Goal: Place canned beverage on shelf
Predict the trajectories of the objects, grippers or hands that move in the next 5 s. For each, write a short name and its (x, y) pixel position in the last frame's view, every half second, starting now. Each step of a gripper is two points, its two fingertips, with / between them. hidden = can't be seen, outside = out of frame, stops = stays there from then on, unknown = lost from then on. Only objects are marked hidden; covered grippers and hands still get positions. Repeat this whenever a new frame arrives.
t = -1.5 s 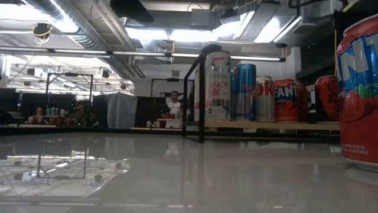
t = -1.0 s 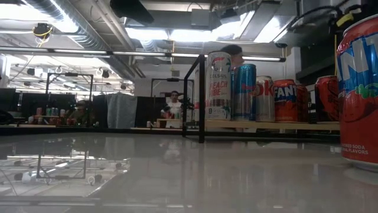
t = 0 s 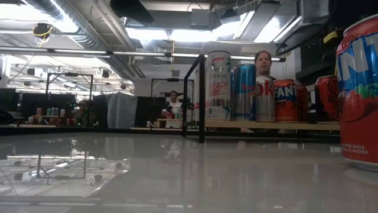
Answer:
dark red soda can: (328, 99) (323, 100) (317, 101) (312, 102) stops
robot's left gripper: (154, 22)/(148, 0) (154, 22)/(148, 0) (154, 23)/(148, 0) (154, 22)/(148, 0) (118, 20)/outside outside outside outside outside outside outside
robot's right gripper: (342, 88)/(342, 88) (336, 90)/(336, 90) (325, 91)/(325, 91) (322, 92)/(322, 92) (325, 96)/(325, 96) (327, 98)/(327, 98) (327, 98)/(327, 98) (327, 98)/(327, 98) (327, 98)/(327, 98) (327, 98)/(327, 98) (329, 99)/(331, 99)

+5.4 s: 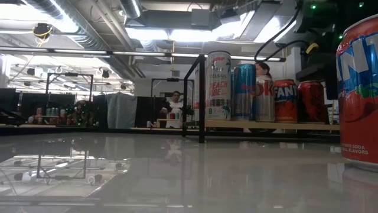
red strawberry Fanta can: hidden hidden hidden (145, 89) (172, 89) (193, 90) (190, 98) (189, 105) stops
robot's left gripper: outside outside (74, 93)/(67, 78) (142, 90)/(137, 78) (205, 80)/(206, 67) (189, 90)/(189, 83) (186, 96)/(185, 92) (188, 101)/(187, 98) (189, 101)/(191, 98) (190, 97)/(194, 93) (188, 74)/(191, 65)
robot's right gripper: (329, 100)/(334, 99) (334, 101)/(339, 101) (302, 87)/(305, 91) (289, 56)/(288, 65) (289, 50)/(288, 58) (284, 46)/(283, 54) (279, 54)/(278, 62) (276, 56)/(276, 64) stops

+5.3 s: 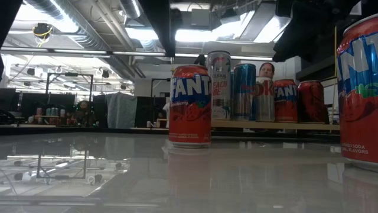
robot's left gripper: (173, 60)/(168, 48) outside (104, 17)/(97, 3) (101, 34)/(94, 22) (102, 32)/(95, 18) stops
robot's right gripper: (274, 53)/(274, 61) (269, 39)/(268, 58) (256, 3)/(253, 35) outside/(211, 13) (184, 23)/(185, 40) (184, 41)/(187, 49) (185, 67)/(186, 72) (187, 74)/(187, 78) (187, 75)/(188, 79) (188, 76)/(188, 80) (190, 78)/(189, 83)

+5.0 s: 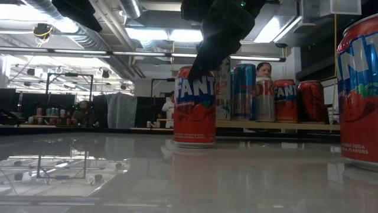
red strawberry Fanta can: (195, 106) (195, 106) (196, 105) (228, 83) (275, 62) (303, 65) (308, 83) (304, 94) (302, 95) (301, 97) (299, 97)
robot's left gripper: (103, 31)/(96, 15) (103, 31)/(96, 15) (104, 30)/(96, 14) (104, 30)/(97, 13) (105, 28)/(98, 11) (106, 28)/(99, 10) (106, 28)/(99, 10) (106, 28)/(99, 10) stops
robot's right gripper: (190, 78)/(189, 83) (189, 81)/(188, 85) (187, 85)/(186, 89) (220, 65)/(211, 76) (268, 35)/(254, 50) (298, 43)/(288, 51) (303, 72)/(297, 71) (296, 81)/(289, 81) (295, 83)/(288, 83) (294, 86)/(287, 86) (293, 87)/(285, 87)

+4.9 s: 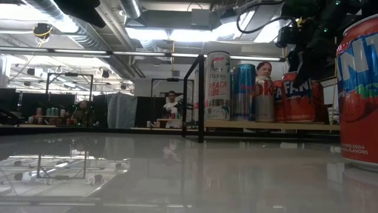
robot's left gripper: (107, 27)/(101, 7) (107, 27)/(101, 7) (107, 27)/(101, 7) (107, 26)/(101, 7) (107, 26)/(101, 7) (107, 26)/(101, 7) (107, 26)/(101, 6) (116, 20)/(115, 4) (118, 22)/(119, 9) stops
robot's right gripper: (292, 87)/(285, 87) (295, 89)/(286, 88) (294, 89)/(286, 88) (293, 89)/(286, 87) (294, 81)/(287, 80) (296, 65)/(291, 67) (299, 39)/(289, 53) outside/(279, 19) outside/(272, 1) outside outside

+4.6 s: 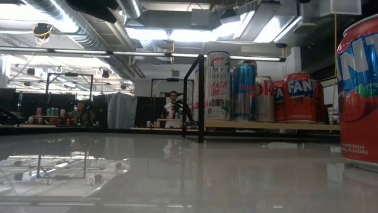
red strawberry Fanta can: (365, 92) (365, 92) (365, 92) (365, 92) (365, 92) (365, 92) (365, 93) (365, 93) (346, 95) (328, 96) (309, 97)
robot's right gripper: outside outside outside outside/(365, 18) outside (350, 15)/outside (361, 33)/outside (362, 39)/outside (364, 59)/outside (349, 67)/(338, 84) (329, 69)/(287, 86)

